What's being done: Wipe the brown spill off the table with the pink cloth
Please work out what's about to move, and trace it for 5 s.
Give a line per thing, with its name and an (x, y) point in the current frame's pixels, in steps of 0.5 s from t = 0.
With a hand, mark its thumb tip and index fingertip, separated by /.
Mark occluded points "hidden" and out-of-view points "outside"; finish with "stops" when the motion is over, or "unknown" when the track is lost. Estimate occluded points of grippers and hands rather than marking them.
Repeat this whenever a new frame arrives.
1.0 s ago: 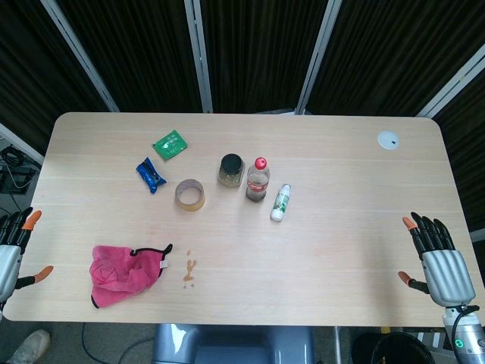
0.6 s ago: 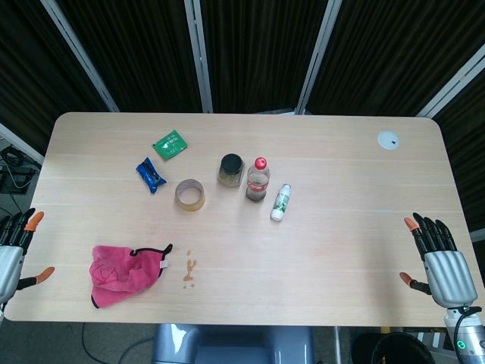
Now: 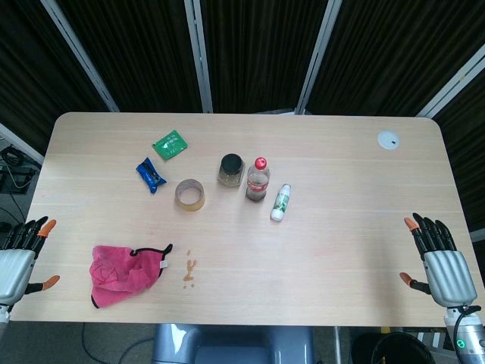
pink cloth: (125, 272) (125, 272) (125, 272) (128, 270) (141, 255) (166, 233) (189, 245) (198, 256) (201, 268) (200, 275) (175, 253)
left hand: (59, 277)/(55, 221) (81, 288)/(92, 237) (104, 293)/(115, 250) (112, 286)/(118, 259) (124, 260)/(126, 244) (149, 239)/(152, 224) (175, 250)/(178, 238) (190, 269)/(193, 259) (193, 287)/(198, 278) (189, 292)/(193, 284) (158, 267)/(160, 257)

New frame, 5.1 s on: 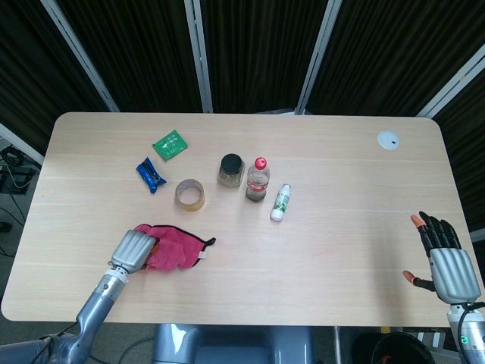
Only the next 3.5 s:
pink cloth: (169, 247) (182, 255) (201, 265) (189, 253) (156, 231) (146, 233) (140, 238) (138, 239)
left hand: (150, 261)/(152, 250) (170, 271)/(173, 262) (191, 280)/(195, 271) (173, 264)/(177, 252) (135, 236)/(137, 221) (127, 235)/(133, 206) (113, 232)/(115, 189) (84, 240)/(74, 186)

